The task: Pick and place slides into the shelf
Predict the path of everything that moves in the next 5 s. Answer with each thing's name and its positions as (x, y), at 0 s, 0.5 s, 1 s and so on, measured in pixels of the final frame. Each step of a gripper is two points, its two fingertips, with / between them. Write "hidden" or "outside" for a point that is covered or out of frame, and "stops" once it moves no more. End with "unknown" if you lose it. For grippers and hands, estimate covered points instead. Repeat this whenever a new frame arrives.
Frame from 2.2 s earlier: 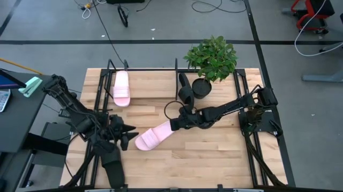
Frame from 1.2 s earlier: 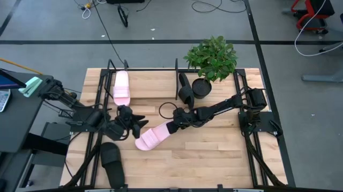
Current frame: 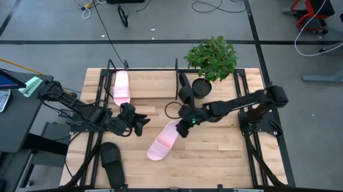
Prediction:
pink slide sandal: (164, 141) (168, 125) (167, 110) (164, 115) (161, 114) (158, 113) (155, 111) (155, 109) (155, 105) (152, 98) (149, 92)
robot's left gripper: (147, 116)/(150, 120) (149, 120)/(151, 124) (147, 120)/(148, 124) (144, 119)/(146, 125) (147, 114)/(149, 122) (150, 111)/(152, 118) (151, 105)/(154, 111) (151, 107)/(153, 111) (151, 105)/(153, 107) (147, 95)/(148, 97) (145, 91)/(145, 92)
robot's right gripper: (176, 126)/(177, 125) (184, 110)/(184, 108) (173, 91)/(173, 90) (170, 98)/(170, 96) (165, 96)/(165, 94) (164, 95)/(165, 93) (162, 94)/(162, 92) (163, 93)/(163, 92) (162, 97)/(163, 88) (173, 88)/(174, 78) (172, 107)/(171, 97)

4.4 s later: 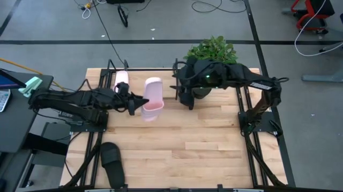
pink slide sandal: (153, 99) (150, 93) (147, 93) (144, 92) (141, 90) (140, 89) (139, 88) (138, 87) (144, 81) (141, 85) (140, 90)
robot's left gripper: (148, 97)/(149, 99) (145, 92)/(145, 92) (143, 92)/(143, 91) (139, 92)/(139, 90) (139, 91)/(139, 89) (138, 90)/(138, 88) (137, 89)/(137, 87) (136, 89)/(135, 86) (130, 88)/(126, 86) (119, 85)/(114, 85) (119, 90)/(114, 91)
robot's right gripper: (170, 87)/(172, 77) (173, 102)/(173, 92) (166, 116)/(164, 107) (156, 121)/(152, 113) (147, 117)/(143, 111) (147, 115)/(144, 109) (148, 109)/(145, 103) (146, 105)/(146, 104) (148, 98)/(148, 96) (143, 92)/(143, 90) (140, 95)/(140, 94)

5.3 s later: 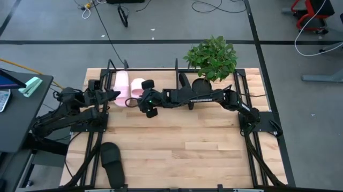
robot's left gripper: (121, 92)/(116, 93) (105, 91)/(103, 92) (99, 90)/(99, 91) (99, 91)/(99, 91) (100, 92)/(99, 92) stops
robot's right gripper: (140, 97)/(140, 96) (140, 90)/(140, 89) (139, 91)/(139, 90) (138, 90)/(138, 89) (139, 96)/(139, 94) (138, 99)/(137, 97) (139, 99)/(139, 95) (139, 101)/(138, 95) (140, 102)/(140, 96) (148, 110)/(148, 105) (173, 110)/(174, 108)

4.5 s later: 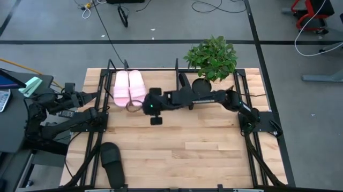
black slide sandal: (186, 91) (186, 91) (186, 91) (186, 91) (186, 91) (186, 91) (186, 91) (186, 91) (186, 92) (186, 99) (188, 115)
robot's left gripper: (100, 93)/(100, 93) (100, 93)/(100, 94) (112, 91)/(112, 93) (136, 96)/(137, 98) (154, 108)/(155, 111) (159, 110)/(160, 113) stops
robot's right gripper: (148, 110)/(148, 105) (173, 110)/(174, 108) (193, 112)/(194, 110) (209, 110)/(211, 109) (201, 105)/(205, 105) (194, 102)/(201, 103) (191, 101)/(198, 101) (188, 104)/(194, 104) (191, 104)/(192, 104) (189, 114)/(191, 114) (195, 132)/(196, 132)

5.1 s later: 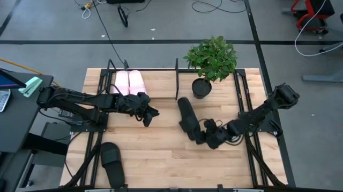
black slide sandal: (189, 118) (185, 128) (186, 101) (183, 112) (180, 110) (177, 104) (172, 99) (171, 102) (170, 103) (167, 90) (160, 78)
robot's left gripper: (158, 111)/(159, 114) (158, 109)/(159, 111) (158, 109)/(159, 111) (155, 107)/(156, 112) (153, 104)/(155, 111) (149, 108)/(152, 113) (148, 99)/(148, 104) (149, 95)/(150, 100) (150, 97)/(150, 100) (147, 92)/(147, 93) (136, 88)/(136, 87)
robot's right gripper: (197, 137)/(198, 137) (207, 135)/(207, 134) (211, 107)/(212, 106) (207, 113)/(207, 112) (203, 107)/(204, 106) (203, 104)/(204, 103) (198, 103)/(199, 102) (198, 106)/(198, 105) (197, 108)/(197, 107) (195, 111)/(197, 106) (201, 113)/(203, 105)

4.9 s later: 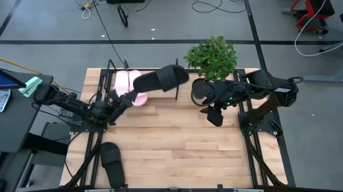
black slide sandal: (161, 79) (155, 73) (151, 67) (153, 66) (154, 69) (153, 67) (153, 65) (155, 62) (157, 60) stops
robot's left gripper: (139, 87)/(140, 87) (132, 91)/(132, 90) (140, 84)/(139, 83) (143, 86)/(142, 84) (144, 89)/(143, 87) (144, 86)/(143, 85) (138, 84)/(137, 83) (142, 81)/(141, 79) stops
robot's right gripper: (201, 112)/(202, 104) (200, 108)/(202, 99) (194, 81)/(199, 74) (182, 75)/(186, 68) (174, 49)/(179, 46) (165, 72)/(170, 69) (161, 81)/(164, 82) (150, 83)/(155, 84) (144, 83)/(148, 83) (143, 83)/(147, 83) (146, 77)/(150, 77)

